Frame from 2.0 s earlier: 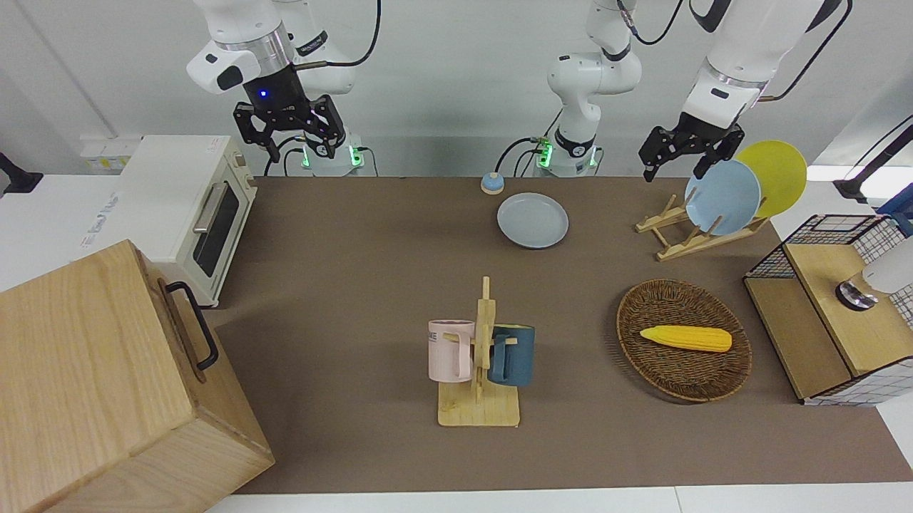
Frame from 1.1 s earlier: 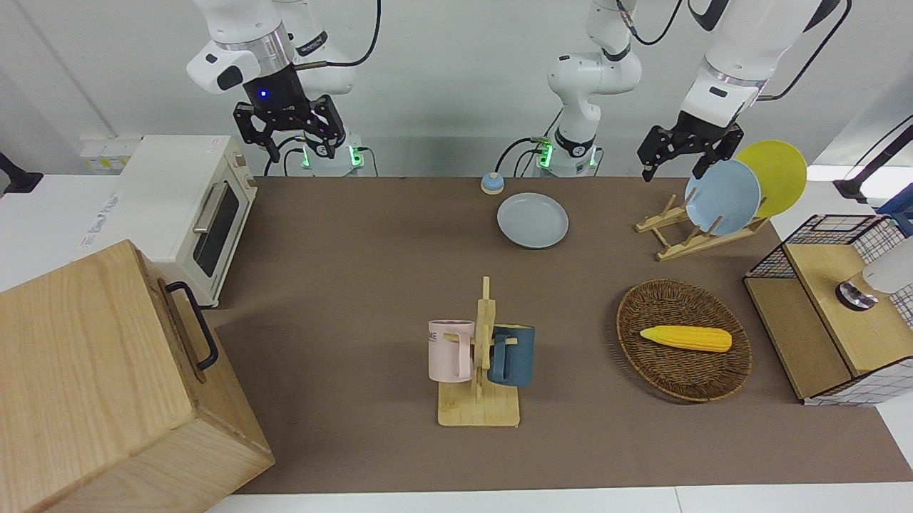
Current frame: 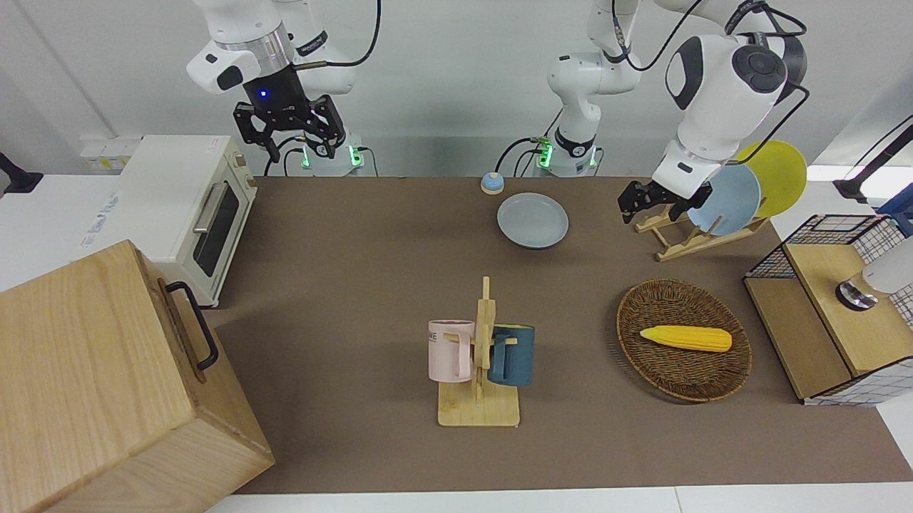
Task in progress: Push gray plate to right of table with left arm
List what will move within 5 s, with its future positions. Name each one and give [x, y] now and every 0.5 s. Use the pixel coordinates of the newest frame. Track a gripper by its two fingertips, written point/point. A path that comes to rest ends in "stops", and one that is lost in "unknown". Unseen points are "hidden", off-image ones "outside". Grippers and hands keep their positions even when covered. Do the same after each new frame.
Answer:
gray plate: [532, 219] [532, 219] [532, 219] [532, 219] [532, 219] [532, 219] [532, 219] [529, 221] [529, 221] [528, 224] [514, 227]
right gripper: [626, 222]/[671, 221] [597, 228]/[634, 231] [574, 228]/[602, 227] [562, 218]/[585, 219] [557, 217]/[582, 219] [552, 215]/[579, 218] [553, 218]/[575, 219] [561, 218]/[565, 221] [561, 218]/[565, 221] [560, 219]/[562, 221] [544, 219]/[546, 221]

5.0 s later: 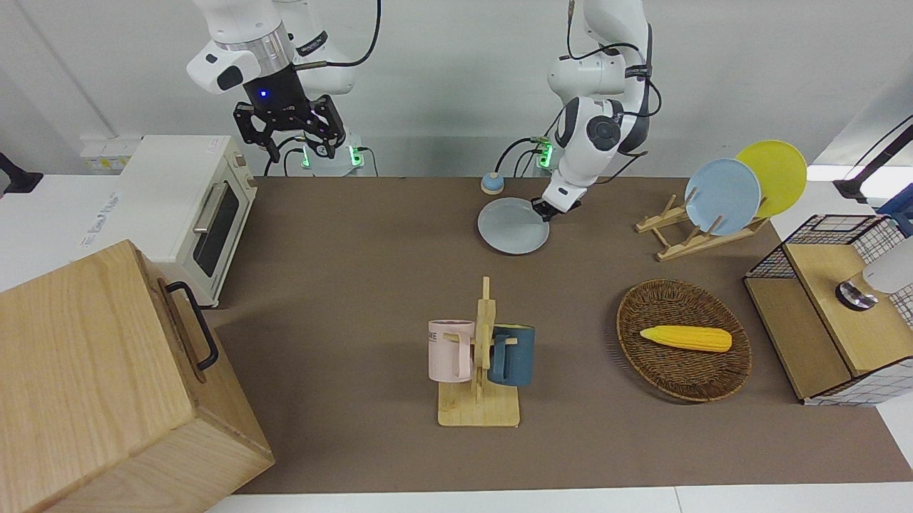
gray plate: [514, 227] [501, 226] [488, 225] [453, 227] [422, 230] [411, 232] [390, 236] [384, 237] stops
right gripper: [544, 219]/[546, 221] [531, 219]/[534, 221] [518, 219]/[522, 221] [484, 221]/[487, 223] [455, 225]/[458, 226] [444, 226]/[447, 228] [422, 229]/[427, 230] [414, 229]/[424, 230] [407, 229]/[424, 230] [403, 229]/[427, 229] [442, 221]/[472, 219]

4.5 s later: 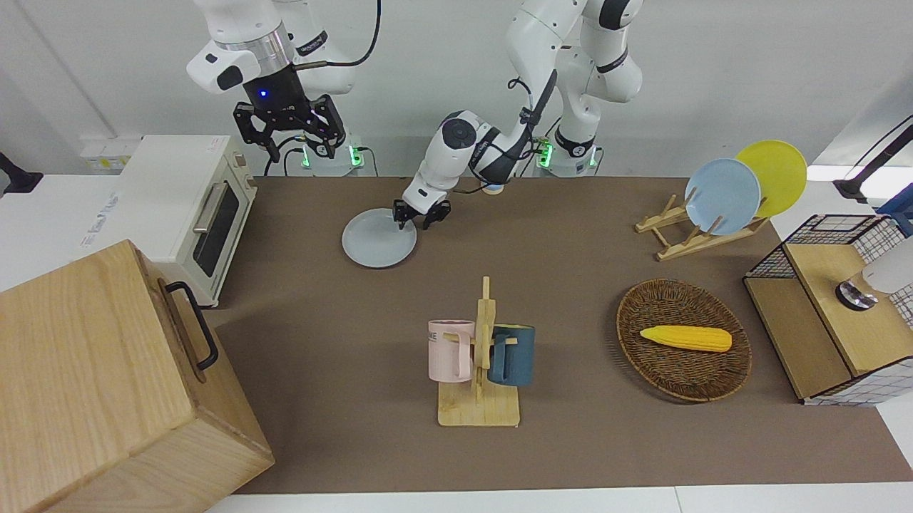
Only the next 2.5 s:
right gripper: [401, 229]/[424, 229] [439, 221]/[469, 219] [478, 213]/[514, 209] [526, 215]/[568, 212] [566, 214]/[607, 212] [606, 193]/[650, 192]

